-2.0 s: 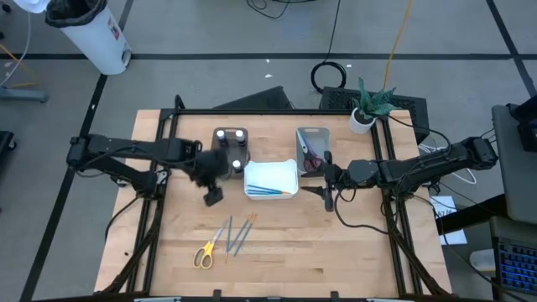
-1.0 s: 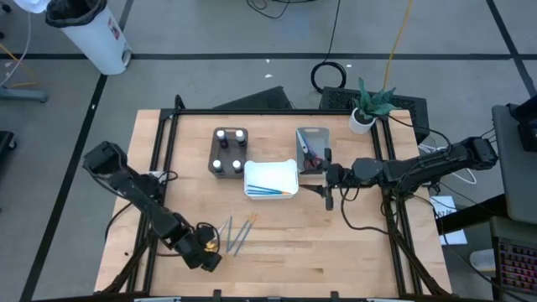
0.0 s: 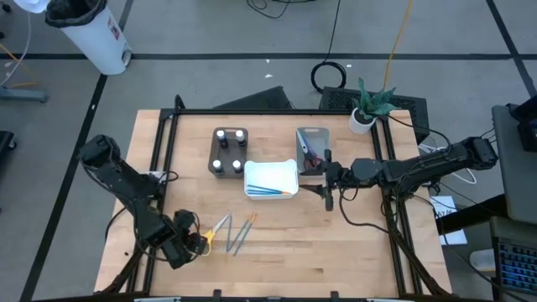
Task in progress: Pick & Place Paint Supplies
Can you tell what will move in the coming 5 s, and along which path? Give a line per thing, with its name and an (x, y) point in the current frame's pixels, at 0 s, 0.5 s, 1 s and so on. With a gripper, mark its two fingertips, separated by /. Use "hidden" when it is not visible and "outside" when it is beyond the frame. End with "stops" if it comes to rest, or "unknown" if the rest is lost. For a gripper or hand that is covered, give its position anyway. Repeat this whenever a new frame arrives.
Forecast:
yellow-handled scissors: (210, 238) (210, 238) (209, 237) (208, 237) (207, 236) (219, 229) (235, 220) (248, 201) (260, 179) (272, 157) (279, 164)
robot's left gripper: (189, 238)/(198, 242) (185, 233)/(195, 237) (186, 238)/(196, 242) (190, 244)/(200, 248) (191, 245)/(193, 245) (197, 241)/(197, 241) (227, 231)/(227, 232) (261, 185)/(262, 185) (262, 159)/(262, 160) (261, 150)/(261, 151) (268, 158)/(269, 159)
robot's right gripper: (300, 185)/(300, 174) (300, 185)/(300, 174) (300, 185)/(300, 174) (300, 185)/(300, 175) (300, 185)/(300, 175) (300, 185)/(300, 175) (300, 185)/(300, 175) (291, 187)/(292, 176) (279, 182)/(280, 171) (276, 165)/(279, 152) (275, 173)/(276, 160)

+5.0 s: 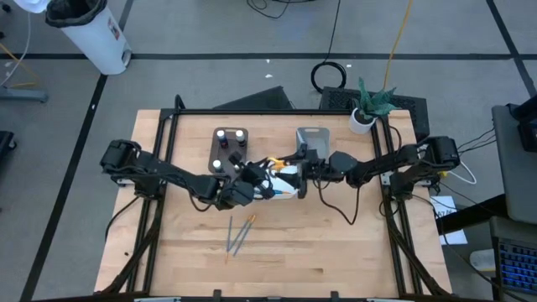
yellow-handled scissors: (279, 164) (280, 174) (281, 183) (287, 182) (303, 150) (306, 154) stops
robot's left gripper: (268, 158)/(269, 159) (268, 170)/(268, 171) (269, 178)/(272, 182) (265, 188)/(271, 204) (262, 189)/(264, 210) (257, 182)/(261, 201) (257, 182)/(261, 201) (257, 186)/(261, 204) (257, 186)/(260, 204) (252, 191)/(256, 208) (242, 220)/(244, 235)
robot's right gripper: (275, 173)/(276, 160) (275, 177)/(275, 172) (277, 185)/(277, 184) (284, 182)/(284, 181) (300, 151)/(301, 150) (312, 158)/(313, 158) (313, 166)/(314, 165) (312, 159)/(314, 155) (301, 142)/(305, 134) (289, 176)/(290, 165) (290, 202)/(288, 190)

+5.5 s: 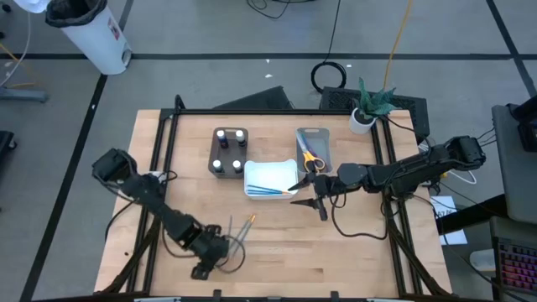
dark blue paintbrush: (228, 238) (230, 238) hidden hidden hidden hidden hidden (250, 220) (259, 196) (264, 181) (267, 174)
robot's left gripper: (220, 253)/(216, 268) (235, 255)/(230, 268) (250, 239)/(245, 253) (245, 249)/(239, 263) (246, 247)/(241, 260) (245, 251)/(244, 253) (253, 245)/(253, 245) (269, 207)/(269, 207) (275, 186)/(275, 186) (278, 169)/(278, 169) (278, 174)/(278, 174)
robot's right gripper: (290, 202)/(288, 190) (291, 203)/(288, 192) (291, 204)/(289, 193) (291, 204)/(289, 193) (291, 204)/(289, 193) (291, 203)/(289, 193) (291, 203)/(289, 193) (283, 195)/(283, 184) (283, 193)/(284, 180) (292, 189)/(293, 176) (296, 189)/(297, 176)

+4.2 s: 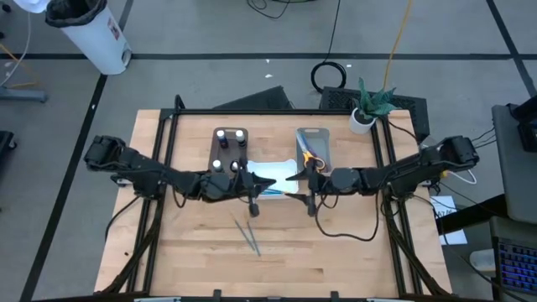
dark blue paintbrush: (262, 189) (266, 176) stops
robot's left gripper: (276, 180)/(276, 180) (278, 166)/(278, 166) (279, 179)/(279, 180) (278, 173)/(281, 183) (268, 214)/(264, 230) (238, 210)/(237, 224) (237, 212)/(234, 225) (235, 218)/(235, 231) (235, 226)/(239, 237) (244, 232)/(246, 243) (254, 222)/(251, 235)
robot's right gripper: (284, 193)/(285, 180) (296, 189)/(296, 176) (296, 190)/(297, 177) stops

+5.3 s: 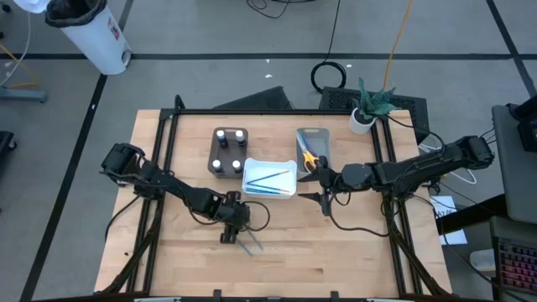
light blue paintbrush: (237, 239) (236, 239) (237, 236) (239, 234) (242, 231) (252, 226) (262, 220) (265, 212) (266, 210) (269, 202) (272, 190)
light blue paintbrush: (249, 232) (248, 232) (250, 225) (251, 218) (253, 212) (254, 209) stops
robot's left gripper: (243, 215)/(242, 227) (231, 216)/(231, 229) (224, 220)/(221, 233) (222, 222)/(220, 230) (221, 229)/(221, 230) (228, 233)/(228, 233) (241, 220)/(241, 220) (243, 215)/(243, 215) (244, 211)/(244, 211) (244, 211)/(244, 211) (258, 211)/(258, 216)
robot's right gripper: (298, 194)/(298, 181) (298, 194)/(298, 182) (298, 195)/(298, 183) (298, 196)/(298, 184) (298, 196)/(298, 184) (298, 197)/(298, 185) (285, 211)/(283, 198) (278, 215)/(277, 200) (280, 211)/(279, 203) (280, 209)/(280, 206) (282, 208)/(282, 208)

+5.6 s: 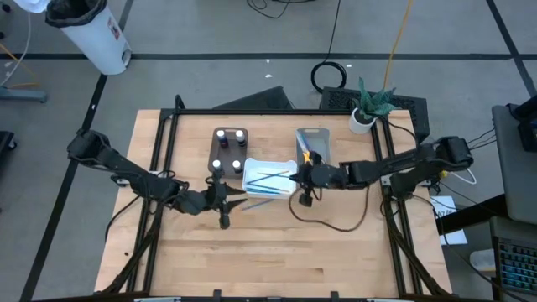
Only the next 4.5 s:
light blue paintbrush: (275, 175) (271, 176) (271, 179) (268, 186) stops
light blue paintbrush: (254, 206) (254, 206) (254, 206) (254, 206) (253, 206) (251, 212) (254, 216) (268, 209) (271, 208) (273, 207)
robot's left gripper: (246, 192)/(248, 200) (245, 185)/(247, 192) (238, 203)/(240, 213) (235, 204)/(240, 215) (234, 213)/(235, 219) (235, 218)/(235, 219) (238, 217)/(238, 217) (249, 210)/(249, 210) stops
robot's right gripper: (290, 178)/(290, 178) (282, 176)/(284, 170) (282, 184)/(285, 171) (282, 188)/(284, 176) (282, 191)/(284, 179) (282, 191)/(284, 179) (281, 194)/(283, 181) (284, 219)/(281, 203) (283, 217)/(281, 204) (282, 213)/(281, 206)

